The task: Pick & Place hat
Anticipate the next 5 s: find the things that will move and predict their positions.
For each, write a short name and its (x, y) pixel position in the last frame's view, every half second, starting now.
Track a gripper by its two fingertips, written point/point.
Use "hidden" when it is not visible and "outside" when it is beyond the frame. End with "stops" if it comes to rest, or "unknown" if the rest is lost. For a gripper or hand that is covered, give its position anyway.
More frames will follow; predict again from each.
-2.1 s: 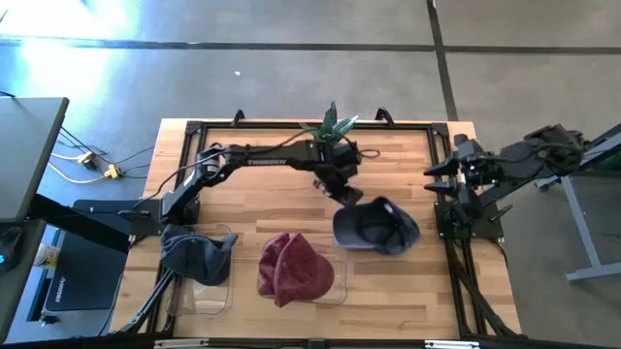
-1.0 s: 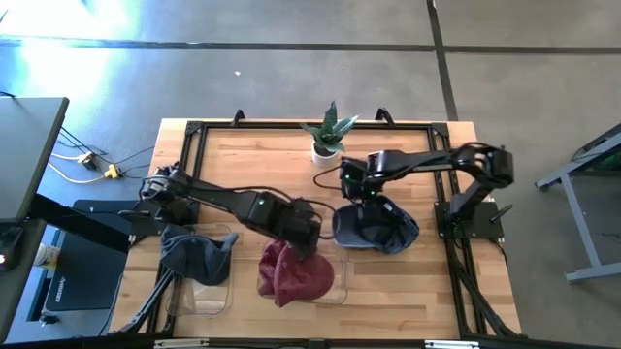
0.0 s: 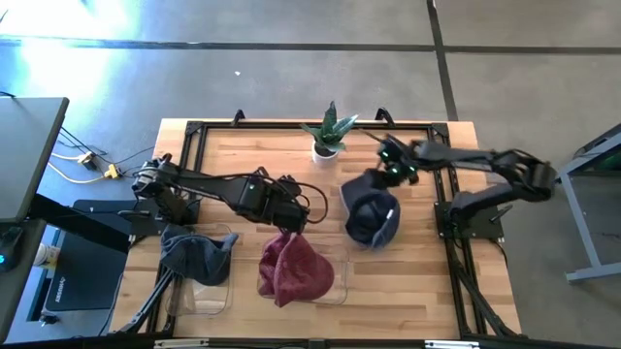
navy blue baseball cap: (371, 210) (367, 214) (366, 215) (366, 216) (375, 221) (385, 223) (392, 217) (399, 210) (393, 208) (383, 206) (374, 206)
robot's left gripper: (282, 193)/(284, 197) (287, 196)/(289, 200) (288, 207)/(290, 211) (295, 210)/(297, 214) (305, 207)/(306, 212) (355, 222)/(353, 227) (360, 215)/(360, 230) (338, 216)/(343, 230) (321, 218)/(325, 233) (300, 209)/(303, 224) (294, 205)/(298, 221)
robot's right gripper: (374, 186)/(375, 186) (377, 195)/(379, 196) (382, 188)/(388, 185) (373, 227)/(369, 217) (383, 240)/(383, 239) (402, 238)/(401, 237) (404, 225)/(404, 224) (409, 209)/(412, 207) (406, 191)/(416, 183) (407, 222)/(410, 219) (362, 216)/(363, 216)

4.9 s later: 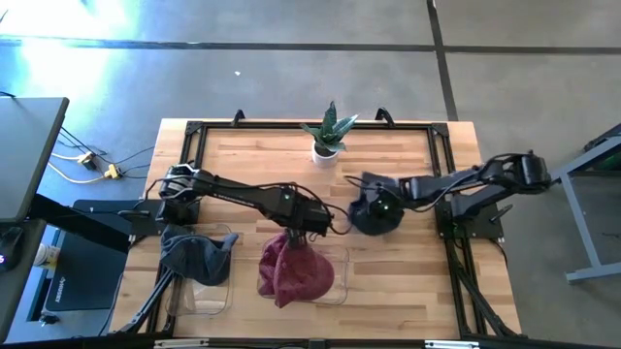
navy blue baseball cap: (376, 206) (370, 206) (372, 205) (375, 200) (377, 197) (378, 197) (378, 201) (377, 206) (385, 209) (394, 214) (398, 221)
robot's left gripper: (295, 206)/(298, 222) (322, 207)/(328, 222) (343, 203)/(353, 214) (330, 191)/(342, 200) (331, 197)/(340, 211) (323, 210)/(331, 224) (340, 201)/(346, 216) (360, 195)/(360, 213) (364, 184)/(365, 202) (389, 191)/(387, 210) (395, 208)/(391, 226)
robot's right gripper: (365, 219)/(366, 218) (376, 214)/(380, 208) (382, 220)/(385, 216) (397, 217)/(397, 217) (385, 227)/(384, 216) (385, 225)/(382, 217) (384, 227)/(384, 227) (398, 225)/(398, 224) (397, 208)/(397, 208) (410, 208)/(410, 207) (412, 207)/(412, 207)

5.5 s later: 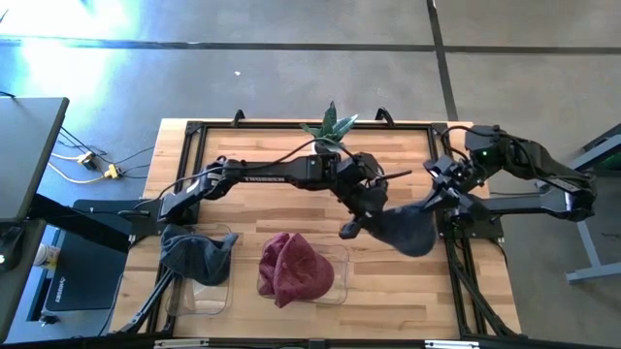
navy blue baseball cap: (402, 228) (390, 236) (378, 243) (372, 243) (371, 244) (389, 238) (399, 227) (396, 224) (392, 220) (370, 220) (330, 231)
robot's left gripper: (389, 228)/(385, 236) (383, 238)/(382, 239) (382, 236)/(382, 236) (378, 238)/(378, 238) (370, 240)/(370, 240) (375, 230)/(374, 231) (406, 193)/(397, 208) (407, 194)/(404, 212) (406, 202)/(404, 207) (386, 210)/(386, 211) (342, 220)/(341, 221)
robot's right gripper: (421, 210)/(420, 209) (420, 215)/(418, 213) (411, 218)/(396, 205) (398, 221)/(385, 205) (399, 233)/(386, 222) (405, 231)/(405, 230) (413, 222)/(413, 222) (408, 217)/(407, 216) (407, 216)/(406, 215) (413, 206)/(405, 195) (415, 181)/(410, 167)

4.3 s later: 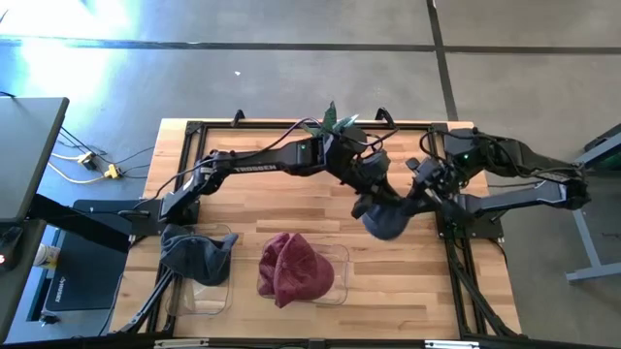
navy blue baseball cap: (388, 214) (349, 226) (302, 232) (257, 249) (223, 280) (209, 290) (204, 283) (201, 274) (202, 264) (213, 251) (210, 255)
crumpled blue cap: (197, 255) (197, 255) (197, 255) (197, 255) (197, 255) (197, 255) (197, 255) (197, 254) (199, 250) (205, 238) (205, 241)
clear plastic container: (200, 270) (200, 270) (200, 270) (200, 270) (200, 270) (200, 270) (200, 270) (200, 270) (203, 268) (213, 261) (212, 262)
robot's left gripper: (403, 206)/(402, 207) (370, 216)/(369, 217) (316, 223)/(316, 224) (259, 237)/(259, 237) (223, 273)/(223, 273) (198, 291)/(198, 292) (203, 279)/(203, 280) (205, 268)/(206, 269) (197, 247)/(197, 248) (199, 225)/(206, 231) (206, 247)/(210, 252)
robot's right gripper: (405, 212)/(401, 207) (417, 190)/(411, 176) (406, 178)/(402, 166) (385, 180)/(383, 168) (370, 177)/(368, 166) (368, 174)/(367, 163) (368, 172)/(366, 163) (367, 170)/(366, 161) (366, 166)/(366, 157) (367, 168)/(366, 159) (368, 173)/(367, 164)

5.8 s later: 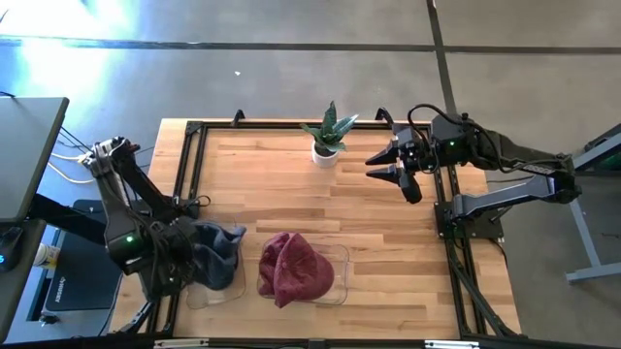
navy blue baseball cap: (206, 262) (206, 262) (213, 251) (213, 252) (212, 255) (199, 265) (190, 271) stops
clear plastic container: (210, 264) (210, 262) (215, 258) (217, 255) (217, 257) (206, 266) (198, 271) stops
robot's left gripper: (191, 252)/(191, 252) (211, 280)/(211, 280) (216, 246)/(216, 246) (228, 275)/(229, 275) (253, 287)/(253, 287) (227, 306)/(227, 306) (206, 311)/(207, 311) (259, 233)/(259, 233) (283, 165)/(283, 165) (246, 164)/(246, 164) (230, 169)/(230, 169)
robot's right gripper: (368, 173)/(367, 164) (368, 174)/(367, 164) (369, 177)/(367, 168) (369, 179)/(368, 169) (370, 180)/(368, 170) (371, 181)/(369, 172) (371, 181)/(369, 171) (379, 178)/(377, 169) (402, 180)/(400, 172) (412, 179)/(411, 178) (397, 188)/(397, 188)

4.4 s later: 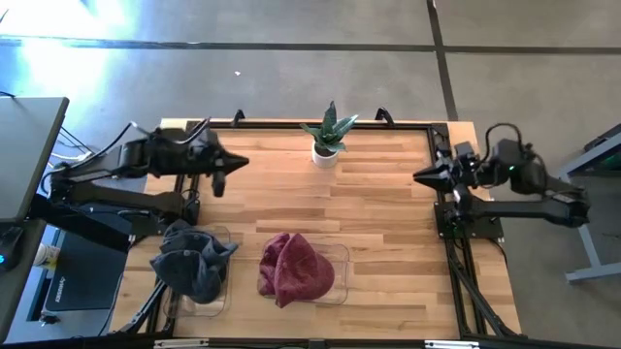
robot's left gripper: (251, 159)/(251, 159) (232, 169)/(232, 169) (229, 168)/(229, 168) (229, 170)/(229, 170) (239, 174)/(239, 175) (241, 186)/(241, 186) (247, 191)/(247, 191) (251, 198)/(251, 198) stops
robot's right gripper: (415, 177)/(414, 175) (400, 185)/(400, 185) (389, 200)/(389, 200) (386, 206)/(386, 206) (386, 207)/(386, 206) (386, 207)/(386, 206) (386, 207)/(386, 206) (386, 207)/(386, 206) (388, 206)/(388, 205) (392, 201)/(392, 201) (391, 201)/(391, 201)

